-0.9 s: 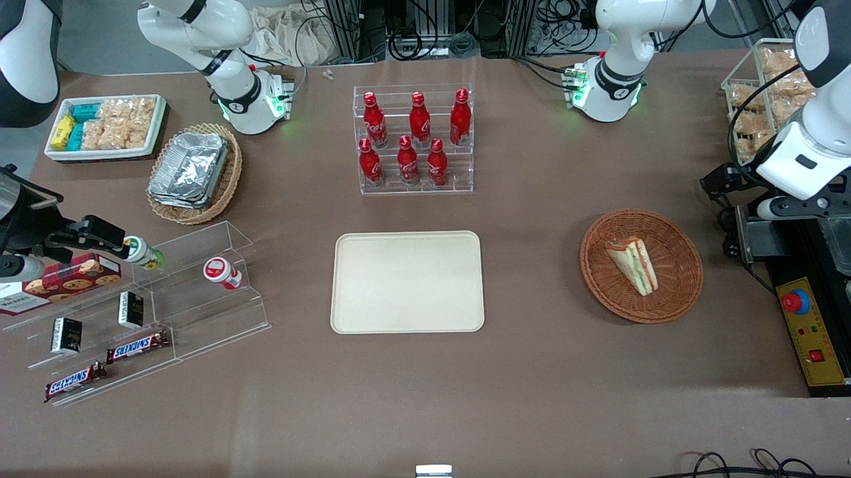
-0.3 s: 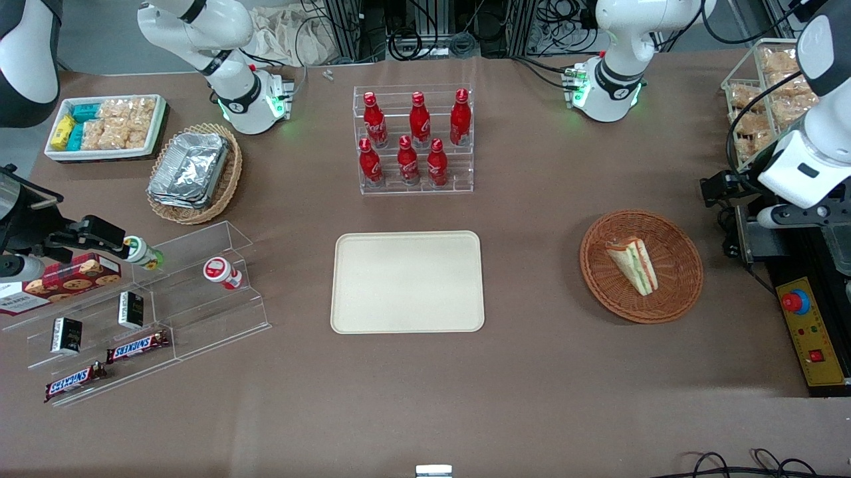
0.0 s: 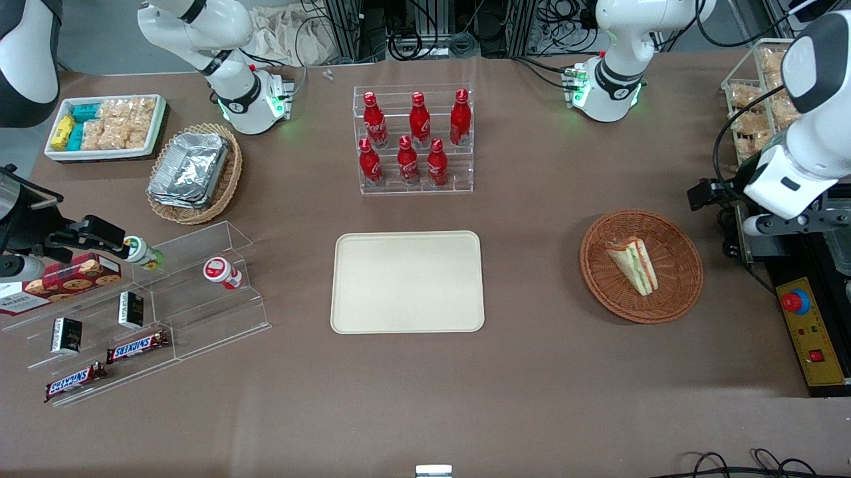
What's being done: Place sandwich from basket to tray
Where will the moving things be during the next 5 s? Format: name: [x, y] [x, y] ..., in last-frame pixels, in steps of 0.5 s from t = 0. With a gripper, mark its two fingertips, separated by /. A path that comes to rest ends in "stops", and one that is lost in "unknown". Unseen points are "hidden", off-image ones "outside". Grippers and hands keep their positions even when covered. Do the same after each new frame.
wrapped triangular sandwich: [634, 264] [634, 264] [634, 264] [634, 264] [634, 264] [639, 264] [675, 237] [676, 227] [590, 235] [494, 248] [471, 263]
gripper: [692, 207]/[741, 202] [664, 238]/[700, 221] [642, 258]/[670, 236] [624, 266]/[648, 244] [621, 262]/[644, 242] [631, 257]/[637, 252] [671, 227]/[676, 222] [683, 208]/[689, 204] [581, 202]/[588, 200] [489, 221]/[495, 221] [456, 244]/[462, 244]

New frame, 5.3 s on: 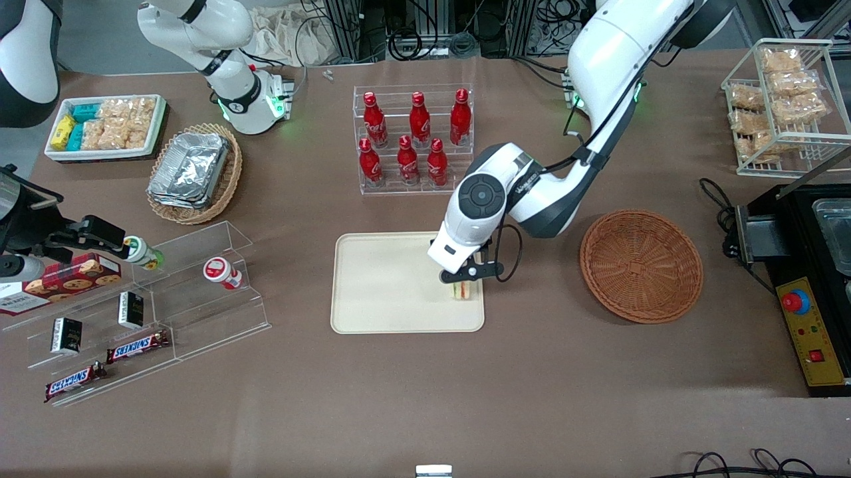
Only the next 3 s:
gripper: [454, 254]/[459, 253] [454, 267]/[459, 267] [452, 262]/[474, 258] [520, 243]/[563, 233] [619, 226]/[669, 219] [688, 205]/[742, 197] [715, 198]/[770, 195]

